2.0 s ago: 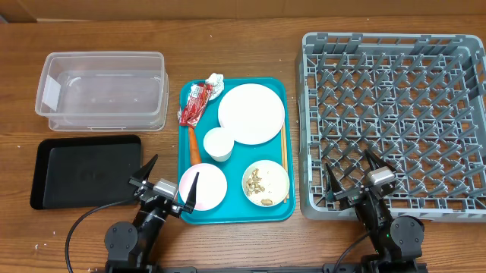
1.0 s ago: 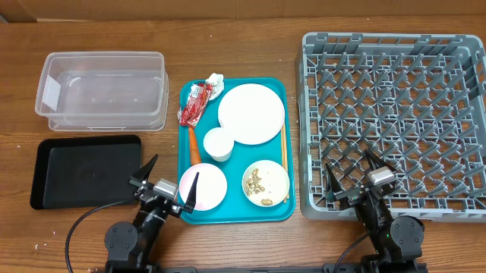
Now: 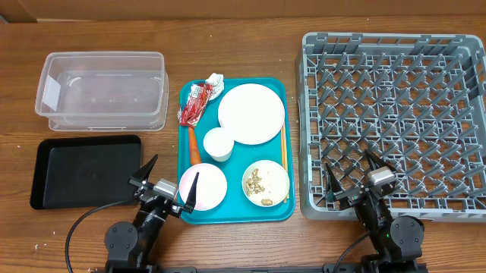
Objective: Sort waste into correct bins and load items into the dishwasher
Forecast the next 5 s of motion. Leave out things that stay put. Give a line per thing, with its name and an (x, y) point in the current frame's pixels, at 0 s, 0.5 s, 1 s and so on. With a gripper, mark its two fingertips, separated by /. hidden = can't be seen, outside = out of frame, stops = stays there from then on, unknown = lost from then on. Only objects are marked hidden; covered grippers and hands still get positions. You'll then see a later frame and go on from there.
robot's left gripper: (157, 156)/(196, 173) (157, 156)/(195, 172) (153, 153)/(192, 170) (158, 150)/(201, 176) (151, 129)/(196, 157) (177, 100)/(212, 117) (190, 160)/(220, 162) (203, 181)/(227, 184) (213, 152)/(235, 154) (209, 134)/(229, 136) (198, 136)/(217, 138)
robot's right gripper: (326, 163)/(365, 150) (326, 163)/(365, 150) (324, 165)/(362, 150) (325, 171)/(364, 148) (330, 123)/(370, 112) (315, 115)/(350, 114) (323, 103)/(359, 112) (325, 110)/(362, 120) stops

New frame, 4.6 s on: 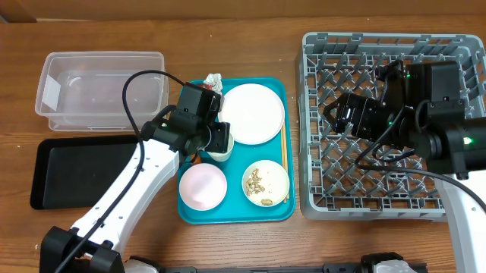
white cup: (219, 144) (221, 146) (231, 125) (244, 88) (252, 89) (257, 99) (327, 125) (397, 150) (435, 170) (424, 180) (413, 190)
robot's left gripper: (207, 134)/(227, 136) (202, 142)/(216, 144) (213, 119)/(213, 119) (237, 80)/(237, 80) (264, 96)/(264, 96) (266, 88)/(263, 93) (234, 66)/(231, 69) (229, 64)/(226, 66) (229, 64)/(226, 66) (228, 63)/(227, 65) (220, 92)/(251, 94)
robot's right gripper: (325, 111)/(362, 122) (325, 111)/(362, 122) (325, 108)/(362, 118) (301, 87)/(323, 85) (263, 108)/(277, 99) (258, 111)/(270, 103) (327, 98)/(345, 103) (438, 146)/(456, 171) (428, 156)/(451, 183) (418, 158)/(447, 190) (399, 105)/(429, 130)

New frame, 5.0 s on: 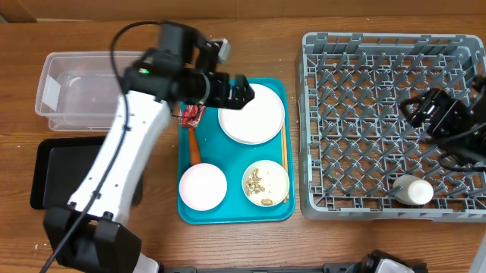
large pale pink plate: (251, 114) (251, 114) (251, 114) (251, 114) (251, 114) (251, 114) (240, 122) (291, 111) (358, 93) (425, 76) (441, 78)
robot's left gripper: (220, 92)/(251, 94) (203, 118)/(235, 119) (188, 111)/(220, 108) (165, 95)/(204, 89) (165, 95)/(204, 90) stops
robot's right gripper: (399, 105)/(429, 130) (386, 101)/(413, 127) (316, 112)/(343, 123) (270, 126)/(287, 135) (261, 133)/(277, 143) (258, 135)/(272, 144) (265, 140)/(265, 140) (303, 97)/(303, 97) (451, 70)/(451, 70) outside (478, 90)/(479, 90)

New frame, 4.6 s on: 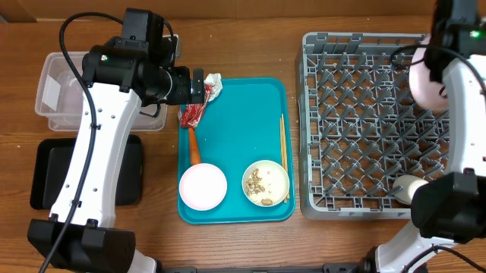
large pale pink plate: (439, 73) (442, 80) (445, 86) (438, 106) (437, 110) stops
small pink bowl: (203, 187) (203, 187) (203, 187) (203, 187) (203, 187) (203, 187) (203, 186) (204, 186) (206, 179) (214, 148) (222, 116)
robot's left gripper: (163, 95)/(203, 92) (163, 97)/(203, 93) (163, 100)/(203, 96) (163, 100)/(203, 97) (177, 107)/(214, 101) (194, 155)/(220, 154) (179, 184)/(208, 180) (177, 182)/(196, 178) (183, 183)/(187, 182) (188, 177)/(188, 177) (200, 129)/(200, 129)
robot's right gripper: (480, 80)/(480, 80) (479, 90)/(479, 90) (480, 88)/(480, 88) (443, 89)/(481, 94) (394, 57)/(438, 75) (358, 94)/(390, 111) (356, 98)/(389, 115) (355, 97)/(389, 116) (355, 98)/(389, 116) (355, 97)/(389, 116) (346, 98)/(376, 113)

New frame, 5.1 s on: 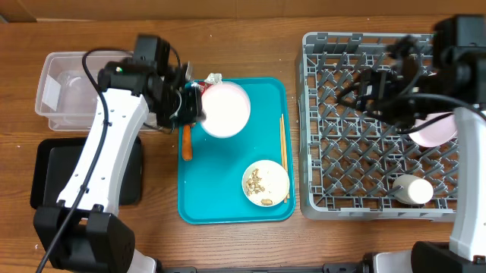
small pink bowl: (224, 110) (249, 103) (274, 95) (294, 89) hidden hidden hidden hidden (383, 92) (390, 95) hidden
robot's left gripper: (206, 114)/(206, 114) (243, 104)/(243, 104) (257, 103)/(257, 103) (243, 94)/(278, 96) (188, 32)/(228, 32) (177, 32)/(217, 32) (174, 42)/(213, 41) (174, 48)/(213, 46) (174, 50)/(213, 49) (174, 53)/(213, 53) (174, 54)/(213, 55)
robot's right gripper: (332, 102)/(359, 112) (288, 115)/(315, 116) (304, 103)/(310, 104) (336, 95)/(336, 95) (438, 89)/(438, 89) (423, 101)/(423, 101) (416, 101)/(416, 101) (421, 101)/(422, 101) (401, 99)/(402, 99) (415, 105)/(415, 105) (414, 104)/(414, 104)

